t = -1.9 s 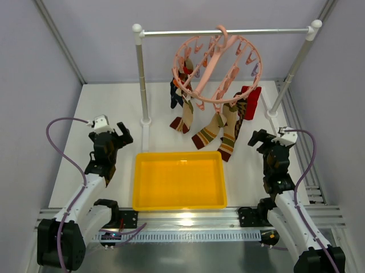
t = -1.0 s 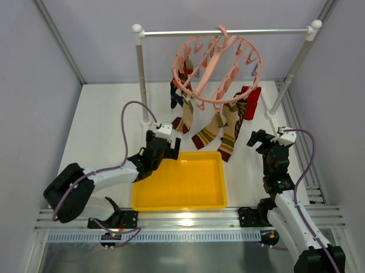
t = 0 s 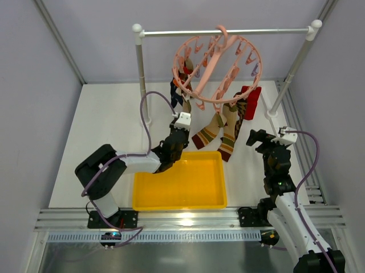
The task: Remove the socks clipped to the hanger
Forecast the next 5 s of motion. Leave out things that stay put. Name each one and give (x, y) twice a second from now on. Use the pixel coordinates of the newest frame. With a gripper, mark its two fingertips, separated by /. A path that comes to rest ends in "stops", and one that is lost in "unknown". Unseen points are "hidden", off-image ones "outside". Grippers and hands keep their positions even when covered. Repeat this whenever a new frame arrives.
beige striped sock: (184, 118) (183, 118) (172, 126) (172, 129) (172, 132) (174, 133) (175, 133) (176, 135) (172, 149) (168, 155) (182, 171)
navy sock with red cuff: (181, 97) (180, 99) (180, 104) (174, 111) hidden (177, 109) hidden hidden (180, 104) (182, 103) (179, 109)
robot's left gripper: (182, 124)/(185, 125) (180, 124)/(180, 124) (166, 136)/(166, 136) (164, 141)/(164, 141) (167, 142)/(167, 142) (168, 143)/(168, 143) (171, 145)/(171, 145) (172, 145)/(172, 145) (172, 146)/(172, 146) (165, 148)/(165, 148) (180, 165)/(180, 165)
robot's right gripper: (252, 130)/(271, 136) (252, 130)/(271, 135) (211, 137)/(231, 133) (166, 116)/(189, 109) (167, 112)/(190, 111) (178, 105)/(198, 108) (175, 103)/(190, 105) (180, 99)/(191, 101) (177, 95)/(193, 98) (178, 111)/(199, 111) (201, 119)/(224, 121)

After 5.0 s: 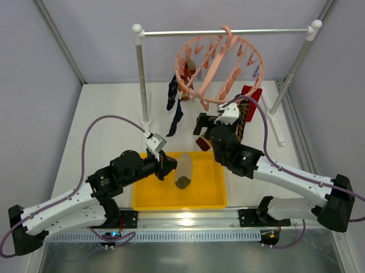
beige striped sock: (182, 170) (185, 192) (179, 191) stops
beige striped sock: (212, 133) (213, 133) (213, 133) (213, 133) (213, 133) (213, 133) (210, 133) (208, 133) (206, 136) (206, 140) (205, 141)
navy sock with red cuff: (179, 110) (184, 105) (181, 109) (184, 105) (182, 106) (183, 105) (183, 105) (182, 107) (181, 107) (178, 105) (179, 100)
robot's left gripper: (179, 162)/(179, 162) (167, 167)/(183, 178) (155, 156)/(174, 161) (190, 139)/(207, 148) (206, 129)/(220, 140) (212, 117)/(226, 127) (218, 127)/(219, 127) (213, 130)/(213, 130) (208, 139)/(208, 139) (208, 143)/(208, 143) (208, 143)/(208, 143)
robot's right gripper: (199, 118)/(222, 120) (231, 125)/(252, 131) (242, 132)/(262, 139) (250, 133)/(269, 141) (251, 133)/(270, 139) (251, 132)/(271, 138) (249, 133)/(269, 138) (239, 126)/(260, 128) (218, 112)/(238, 108) (208, 115)/(227, 110) (200, 114)/(219, 107)

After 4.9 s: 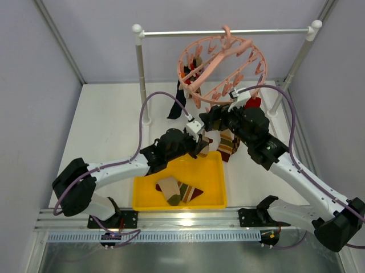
beige striped sock: (205, 141) (207, 142) (206, 143) (198, 153) (192, 171) (191, 184) stops
beige striped sock: (226, 135) (225, 136) (224, 135) (228, 134) (232, 134) (233, 133) (232, 133) (233, 133) (233, 133) (234, 133) (227, 132)
navy sock with red cuff: (180, 100) (176, 101) (175, 101) (182, 103) (187, 106) (187, 106) (186, 105) (184, 106) (184, 107) (185, 107) (183, 103)
robot's left gripper: (208, 143)/(208, 143) (208, 144)/(208, 144) (208, 144)/(208, 144) (197, 142)/(197, 142) (195, 173)/(195, 173) (182, 171)/(195, 187) (172, 152)/(191, 164) (211, 141)/(230, 149) (227, 133)/(247, 138) (226, 129)/(245, 131) (229, 131)/(229, 131)
robot's right gripper: (201, 114)/(220, 108) (206, 108)/(208, 107) (207, 107)/(209, 106) (206, 116)/(227, 111) (224, 131)/(244, 131) (234, 132)/(254, 135) (243, 133)/(262, 139) (263, 135)/(280, 147) (272, 138)/(288, 151) (271, 137)/(288, 149) (267, 136)/(285, 146)

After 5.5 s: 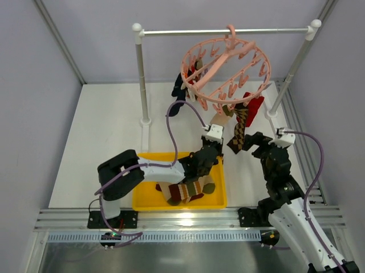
beige striped sock: (219, 131) (218, 139) (218, 144) (216, 145) (212, 143) (210, 146) (213, 148) (215, 151) (216, 151) (214, 149) (213, 147)
navy sock with red cuff: (180, 98) (184, 102) (181, 96) (183, 98) (183, 99) (181, 100) (182, 99) (182, 96) (175, 104) (188, 96) (182, 102)
robot's left gripper: (221, 135)/(221, 135) (219, 139)/(219, 139) (217, 145)/(217, 145) (219, 145)/(219, 145) (217, 145)/(217, 145) (213, 144)/(214, 144) (222, 153)/(222, 153) (222, 153)/(222, 153) (221, 152)/(221, 152) (219, 152)/(219, 152) (216, 151)/(216, 151)
robot's right gripper: (247, 135)/(266, 141) (240, 123)/(260, 125) (217, 125)/(237, 123) (214, 119)/(237, 116) (212, 114)/(236, 111) (210, 110)/(233, 108) (208, 110)/(230, 108) (217, 107)/(223, 107) (218, 105)/(230, 105) (214, 105)/(234, 102) (216, 106)/(231, 103)

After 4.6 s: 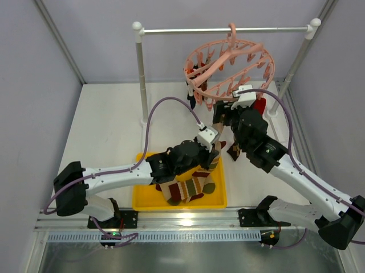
beige striped sock: (214, 148) (212, 147) (208, 162) (196, 165) (177, 177) (170, 185) stops
navy sock with red cuff: (192, 93) (180, 104) (188, 93) (181, 99) (188, 104) (187, 109) (190, 107) (189, 103) (188, 106) (189, 110) (194, 123)
robot's left gripper: (218, 152)/(218, 152) (216, 151)/(216, 151) (217, 152)/(217, 152) (205, 156)/(205, 156) (186, 173)/(186, 173) (165, 169)/(182, 183) (154, 140)/(174, 145) (173, 117)/(190, 121) (183, 107)/(199, 111) (190, 111)/(190, 111) (199, 124)/(199, 124)
robot's right gripper: (215, 104)/(236, 101) (216, 107)/(227, 104) (217, 106)/(223, 105) (211, 109)/(230, 104) (217, 120)/(238, 115) (227, 123)/(249, 119) (251, 116)/(273, 120) (245, 122)/(266, 124) (247, 122)/(268, 123) (245, 124)/(266, 124) (232, 127)/(252, 124)

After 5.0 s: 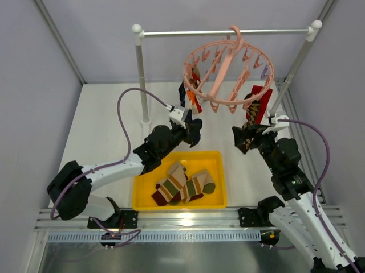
navy sock with red cuff: (194, 122) (204, 135) (204, 137) (205, 142) (211, 150) (212, 149) (213, 150) (212, 149) (211, 148) (209, 149) (194, 159)
robot's left gripper: (199, 123)/(199, 123) (206, 143)/(206, 143) (209, 142)/(209, 142) (211, 144)/(212, 144) (215, 156)/(215, 156) (217, 156)/(217, 157) (219, 157)/(219, 157) (217, 157)/(217, 157) (215, 158)/(215, 158) (213, 157)/(213, 157) (199, 154)/(199, 154)
robot's right gripper: (234, 127)/(254, 124) (210, 124)/(232, 118) (207, 116)/(232, 111) (202, 107)/(228, 104) (191, 110)/(216, 107) (198, 111)/(223, 109) (200, 112)/(226, 110) (200, 109)/(226, 109) (202, 109)/(227, 109) (215, 108)/(219, 108) (208, 114)/(229, 113)

